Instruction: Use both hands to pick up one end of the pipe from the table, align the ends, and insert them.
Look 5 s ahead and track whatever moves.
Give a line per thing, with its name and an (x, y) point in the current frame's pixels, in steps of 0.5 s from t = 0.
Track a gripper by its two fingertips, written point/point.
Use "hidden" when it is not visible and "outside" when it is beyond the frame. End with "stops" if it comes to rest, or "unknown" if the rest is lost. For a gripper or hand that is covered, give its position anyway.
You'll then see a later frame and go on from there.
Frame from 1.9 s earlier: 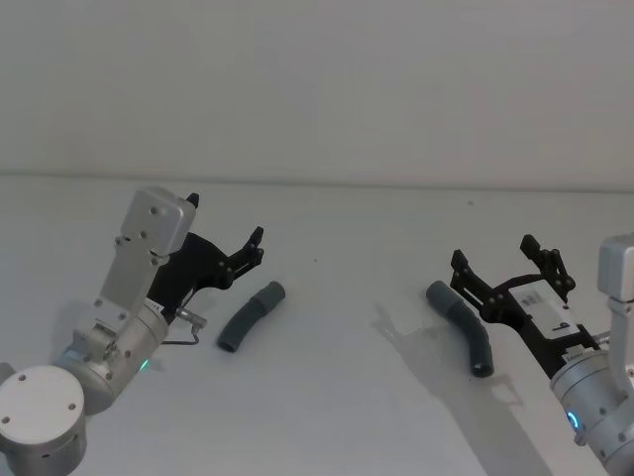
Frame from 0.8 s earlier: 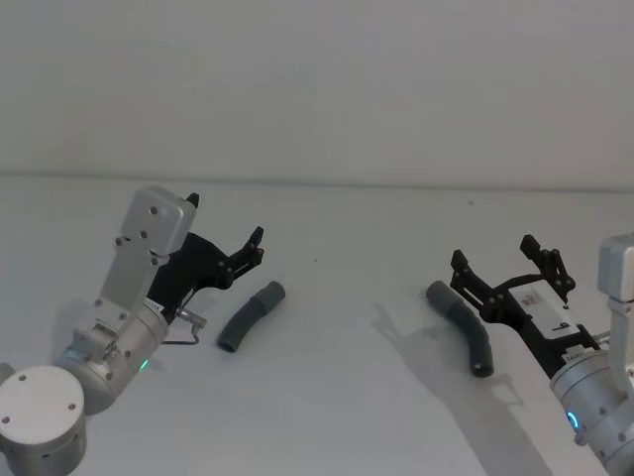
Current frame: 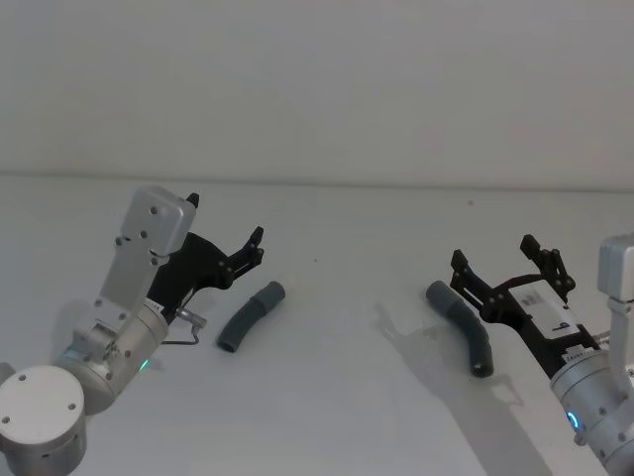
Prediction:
robot's left gripper: (195, 193)/(257, 228) (195, 193)/(257, 228) (195, 193)/(256, 228) (195, 193)/(252, 233) (199, 202)/(251, 245) (213, 223)/(261, 267) (215, 238)/(261, 281) (225, 247)/(269, 289) (235, 251)/(278, 291) (241, 258)/(283, 298) (244, 263)/(284, 300)

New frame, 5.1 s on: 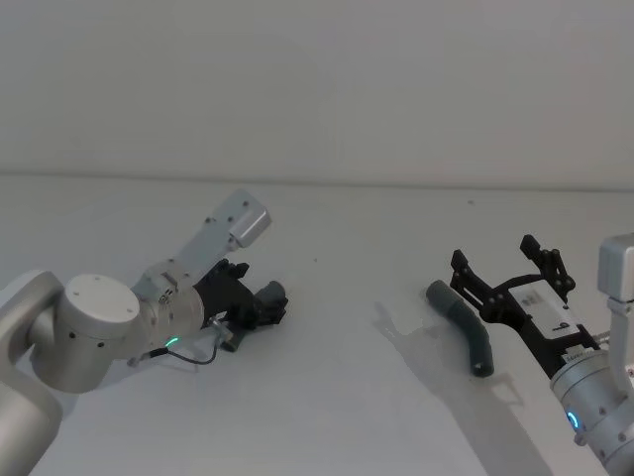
gray pipe with white connector: (257, 311) (249, 304) stops
robot's left gripper: (246, 264)/(283, 299) (255, 273)/(274, 290) stops
robot's right gripper: (460, 259)/(526, 243) (460, 259)/(526, 243) (459, 259)/(525, 243) (430, 276)/(490, 250) (424, 293)/(477, 263) (450, 295)/(502, 267) (453, 314)/(503, 285) (450, 327)/(499, 299) (451, 329)/(500, 303) (447, 335)/(495, 309) (444, 338)/(492, 312)

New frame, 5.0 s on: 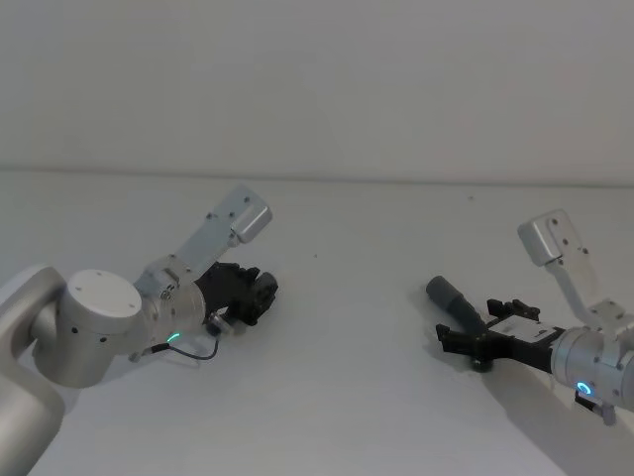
gray pipe with white connector: (249, 300) (249, 304) (249, 304) (261, 287) (273, 269) (285, 256) (295, 254) (310, 253) (327, 257) (339, 260) (343, 262)
gray corrugated pipe: (464, 320) (464, 324) (461, 328) (469, 312) (477, 296) (487, 285) (491, 287) (482, 289) (472, 289) stops
robot's left gripper: (257, 275)/(271, 289) (257, 275)/(271, 289) (257, 275)/(271, 289) (257, 275)/(272, 289) (278, 249)/(292, 264) (300, 229)/(312, 247) (312, 228)/(321, 249) (330, 228)/(336, 250) (350, 234)/(355, 257) (363, 239)/(366, 262) (366, 241)/(370, 265)
robot's right gripper: (444, 338)/(492, 312) (448, 335)/(485, 317) (459, 330)/(474, 323) (460, 330)/(474, 323) (467, 309)/(481, 301) (488, 288)/(501, 277) (498, 294)/(509, 279) (488, 296)/(497, 278) (477, 295)/(485, 277) stops

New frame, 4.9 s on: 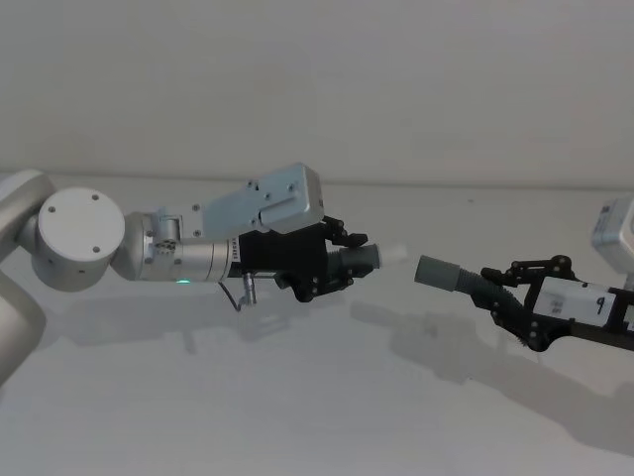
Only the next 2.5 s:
gray pipe with white connector: (343, 262) (345, 261) (347, 261) (349, 263) (351, 270) (352, 275)
robot's left gripper: (366, 241)/(369, 264) (368, 243)/(371, 267) (371, 245)/(373, 269) (373, 247)/(376, 271) (377, 251)/(379, 275) (379, 255)/(381, 280)

